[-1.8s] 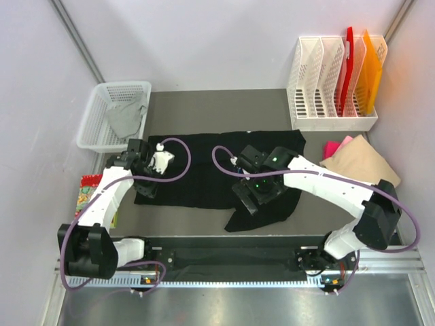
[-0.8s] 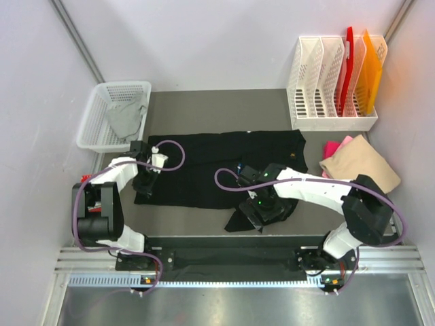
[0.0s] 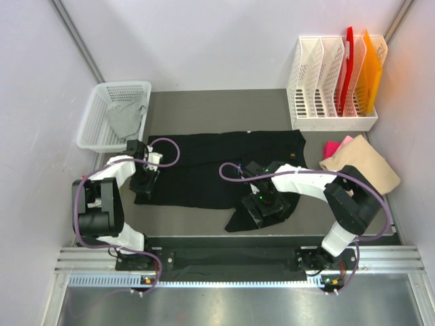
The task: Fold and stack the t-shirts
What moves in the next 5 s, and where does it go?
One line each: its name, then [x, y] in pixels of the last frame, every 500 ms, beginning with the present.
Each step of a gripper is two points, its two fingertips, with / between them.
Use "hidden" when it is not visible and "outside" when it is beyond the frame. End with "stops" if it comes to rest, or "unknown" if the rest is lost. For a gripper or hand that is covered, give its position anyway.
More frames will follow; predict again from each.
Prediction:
robot's left gripper: [143, 194]/[150, 197] [139, 195]/[149, 197] [132, 198]/[142, 200] [135, 201]/[144, 203] [141, 202]/[143, 203] [141, 202]/[142, 203] [140, 199]/[141, 200] [138, 199]/[139, 199] [142, 177]/[142, 177] [156, 162]/[157, 162] [148, 165]/[148, 165]
robot's right gripper: [260, 225]/[278, 216] [260, 226]/[279, 216] [262, 226]/[280, 217] [265, 229]/[283, 221] [259, 218]/[277, 210] [267, 224]/[280, 218] [274, 219]/[275, 219] [281, 223]/[282, 222] [280, 210]/[281, 210] [279, 189]/[279, 189] [272, 174]/[273, 174]

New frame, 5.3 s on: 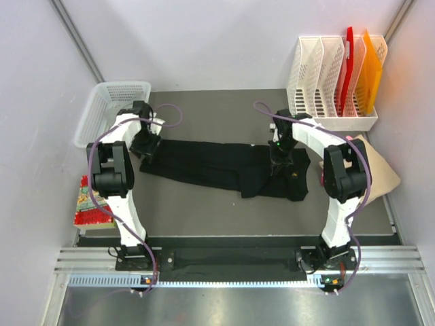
robot's left gripper: [139, 158]/[150, 162] [141, 150]/[158, 156] [166, 162]/[180, 170] [163, 164]/[176, 171] [155, 170]/[169, 177] [153, 173]/[167, 180] [150, 180]/[164, 187] [149, 179]/[163, 187] [151, 161]/[165, 168] [149, 174]/[163, 181] [142, 184]/[156, 192]
robot's right gripper: [273, 174]/[274, 174] [267, 162]/[274, 162] [273, 145]/[288, 147] [254, 171]/[269, 168] [250, 187]/[265, 183] [245, 174]/[259, 172] [261, 156]/[274, 156] [265, 147]/[282, 147] [252, 170]/[266, 172] [250, 164]/[263, 166] [258, 167]/[273, 169]

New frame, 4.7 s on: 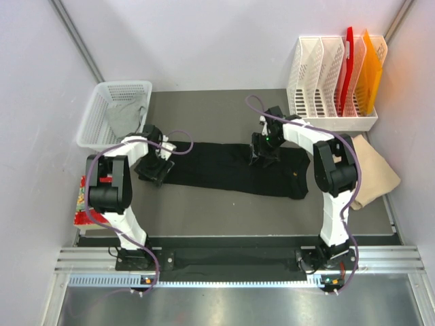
black t-shirt with daisy print: [231, 169] [231, 169] [231, 169] [231, 169] [231, 169] [231, 169] [231, 169] [231, 169] [236, 170] [243, 171] [243, 171]
robot's left gripper: [145, 179]/[159, 187] [142, 172]/[156, 180] [157, 168]/[171, 175] [156, 171]/[170, 177] [158, 172]/[171, 177] [150, 201]/[162, 207] [150, 156]/[164, 162] [160, 167]/[173, 172] [176, 171]/[187, 179] [174, 178]/[186, 185] [161, 155]/[178, 161]
robot's right gripper: [252, 164]/[264, 166] [263, 162]/[280, 164] [262, 161]/[281, 163] [261, 158]/[283, 160] [260, 159]/[282, 160] [260, 159]/[282, 160] [263, 167]/[285, 168] [265, 169]/[287, 169] [284, 168]/[306, 170] [288, 166]/[311, 167] [286, 160]/[309, 161]

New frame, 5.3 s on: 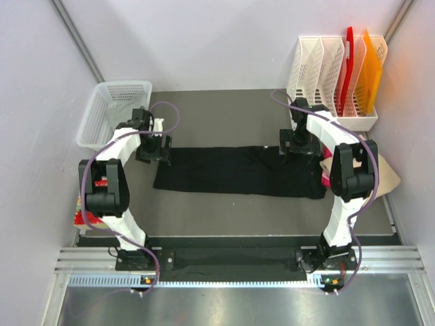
black t-shirt with daisy print: [243, 171] [243, 171] [243, 171] [234, 172] [222, 173] [234, 173] [243, 173] stops
robot's left gripper: [151, 162]/[170, 163] [159, 172]/[176, 171] [168, 172]/[171, 172] [162, 172]/[162, 172] [151, 166]/[151, 166] [191, 162]/[191, 162] [223, 166]/[223, 166] [223, 165]/[237, 174] [184, 144]/[203, 147] [184, 171]/[201, 173] [185, 176]/[202, 178]
robot's right gripper: [285, 161]/[308, 162] [283, 161]/[307, 161] [282, 159]/[305, 159] [280, 160]/[304, 160] [278, 159]/[301, 159] [278, 159]/[302, 159] [279, 161]/[303, 161] [279, 161]/[303, 161] [279, 161]/[303, 161] [251, 159]/[274, 156] [252, 160]/[275, 158]

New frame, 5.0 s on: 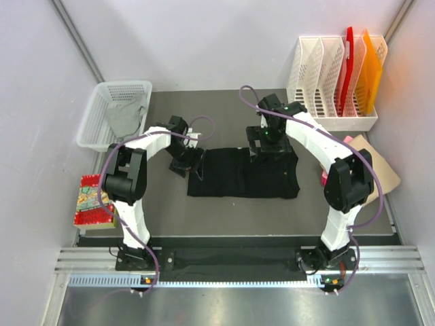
black t-shirt with daisy print: [243, 173] [236, 173] [220, 171] [208, 168] [219, 169] [224, 169] [227, 170] stops
robot's left gripper: [186, 176]/[202, 178] [198, 175]/[198, 175] [157, 167]/[157, 167] [178, 148]/[178, 149] [206, 143]/[206, 144] [231, 159]/[231, 159] [239, 171]/[239, 171] [238, 163]/[253, 174] [191, 152]/[208, 155] [210, 165]/[224, 167] [211, 184]/[224, 185]
robot's right gripper: [252, 160]/[275, 158] [253, 161]/[276, 159] [253, 161]/[276, 159] [254, 167]/[277, 165] [260, 168]/[284, 167] [264, 166]/[288, 166] [267, 167]/[291, 166] [271, 167]/[295, 168] [248, 158]/[270, 162] [223, 151]/[234, 166] [225, 162]/[238, 176]

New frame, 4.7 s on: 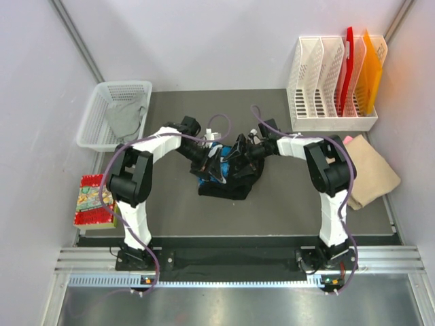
robot's left gripper: [210, 180]/[223, 181] [210, 182]/[223, 185] [201, 162]/[215, 169] [210, 175]/[224, 184] [210, 181]/[224, 192] [208, 174]/[222, 183] [189, 138]/[207, 146] [185, 144]/[203, 152] [193, 140]/[209, 146] [210, 166]/[225, 174] [212, 177]/[226, 184]
robot's right gripper: [223, 160]/[235, 176] [228, 161]/[241, 173] [251, 163]/[267, 173] [250, 171]/[264, 183] [250, 167]/[266, 177] [252, 151]/[269, 161] [226, 169]/[239, 179] [232, 194]/[247, 205] [249, 162]/[264, 170] [254, 170]/[269, 180] [247, 163]/[260, 172]

